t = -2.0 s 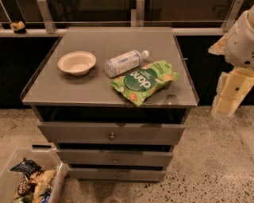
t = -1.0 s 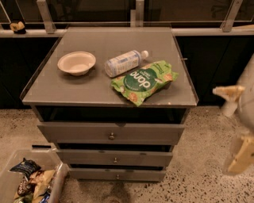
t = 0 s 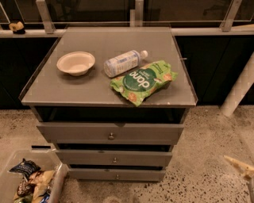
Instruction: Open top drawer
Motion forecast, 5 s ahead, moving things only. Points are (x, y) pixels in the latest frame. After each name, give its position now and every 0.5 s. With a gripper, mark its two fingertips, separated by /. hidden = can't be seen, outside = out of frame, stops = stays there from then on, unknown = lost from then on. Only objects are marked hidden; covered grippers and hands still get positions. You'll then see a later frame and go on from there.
robot gripper with yellow fingers: (224, 157)/(248, 201) (217, 160)/(240, 201) (194, 168)/(216, 201) (174, 169)/(194, 201) (164, 168)/(182, 201) (168, 158)/(186, 201) (170, 142)/(189, 201) (156, 126)/(177, 183) (145, 119)/(166, 175) (149, 119)/(169, 173) (154, 120)/(171, 172)

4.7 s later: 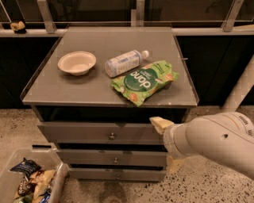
robot gripper with yellow fingers: (150, 119)/(170, 173) (156, 118)/(173, 170) (163, 114)/(177, 164) (158, 115)/(172, 164) (157, 116)/(168, 164) (158, 114)/(166, 161) (154, 111)/(160, 155) (154, 112)/(158, 151) (152, 119)/(154, 141) (153, 120)/(154, 142) (153, 121)/(154, 143)

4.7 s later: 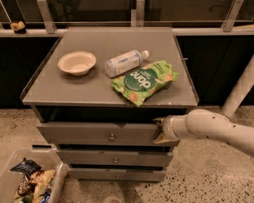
gray top drawer: (112, 128) (112, 129) (111, 130) (111, 131) (111, 132) (111, 133) (111, 135) (110, 136) (110, 138) (110, 138) (110, 141)
robot gripper with yellow fingers: (153, 120)/(154, 142) (153, 121)/(154, 143) (153, 123)/(154, 145) (154, 126)/(155, 147) (154, 128)/(156, 149) (155, 130)/(156, 150) (155, 133)/(156, 152) (155, 136)/(156, 156) (156, 138)/(156, 158) (157, 141)/(157, 160) (159, 148)/(159, 161)

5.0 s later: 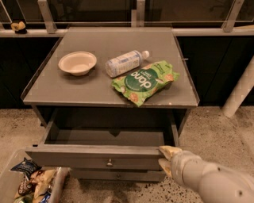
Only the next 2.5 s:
gray top drawer: (110, 141) (109, 144) (109, 146) stops
robot gripper with yellow fingers: (159, 148)/(159, 161) (160, 156)/(160, 168) (160, 159)/(160, 172) (161, 161)/(161, 174) (161, 162)/(161, 175) (160, 162)/(163, 189)

